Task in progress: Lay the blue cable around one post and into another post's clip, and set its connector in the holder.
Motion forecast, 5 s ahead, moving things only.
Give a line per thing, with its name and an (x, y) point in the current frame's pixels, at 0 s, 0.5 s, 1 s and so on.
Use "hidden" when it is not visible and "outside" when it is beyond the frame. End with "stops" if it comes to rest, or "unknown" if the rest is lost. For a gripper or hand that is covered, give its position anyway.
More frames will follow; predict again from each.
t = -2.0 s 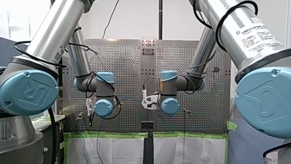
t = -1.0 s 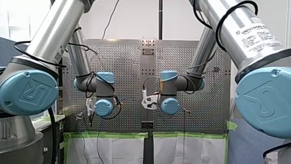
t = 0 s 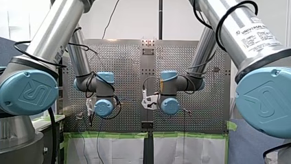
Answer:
blue cable: (110, 111) (110, 111) (110, 112) (110, 113) (111, 113) (112, 111) (113, 108) (110, 100) (105, 92) (96, 83) (89, 76)
robot's left gripper: (114, 100) (114, 100) (114, 100) (114, 100) (116, 98) (119, 98) (122, 90) (119, 81) (112, 69) (102, 58) (95, 46)
robot's right gripper: (158, 97) (158, 97) (158, 105) (158, 109) (158, 109) (159, 109) (158, 98) (159, 77) (156, 56) (152, 52) (147, 50)

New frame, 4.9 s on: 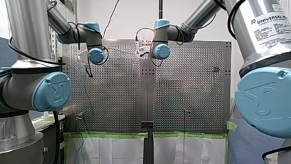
blue cable: (90, 77) (86, 72) (83, 68) (80, 64) (81, 63) (81, 62) (82, 61) (84, 63) (86, 65) (90, 65) (95, 63)
robot's left gripper: (97, 49) (92, 43) (87, 40) (83, 39) (78, 40) (80, 45) (81, 48) (82, 55) (84, 59) (84, 61) (85, 62)
robot's right gripper: (147, 52) (142, 42) (139, 32) (138, 34) (136, 36) (139, 40) (145, 45) (149, 51) (154, 61) (156, 69) (160, 75)

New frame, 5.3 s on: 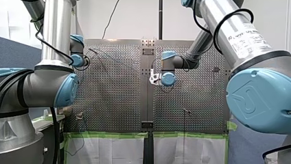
blue cable: (98, 61) (105, 60) (111, 64) (116, 72) (121, 79) (125, 83) (125, 86) (124, 89) (124, 90) stops
robot's left gripper: (85, 62) (85, 62) (85, 62) (85, 62) (86, 62) (86, 62) (86, 63) (86, 63) (86, 65) (97, 69) (92, 69)
robot's right gripper: (166, 79) (179, 85) (189, 91) (203, 108) (218, 123) (227, 127) (222, 125) (218, 121) (213, 120) (208, 120) (207, 120)

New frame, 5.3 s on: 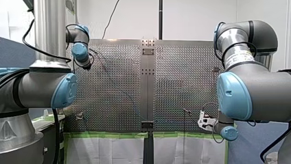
robot's left gripper: (87, 66) (85, 47) (86, 32) (87, 30) (88, 38) (86, 42) (84, 43) (84, 43) (84, 43) (89, 41) (100, 53)

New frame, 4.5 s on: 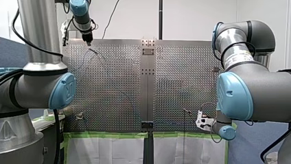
robot's left gripper: (89, 41) (100, 53) (109, 71) (121, 80) (133, 83) (146, 86) (154, 88) (151, 98) (153, 105) (151, 115) (152, 123)

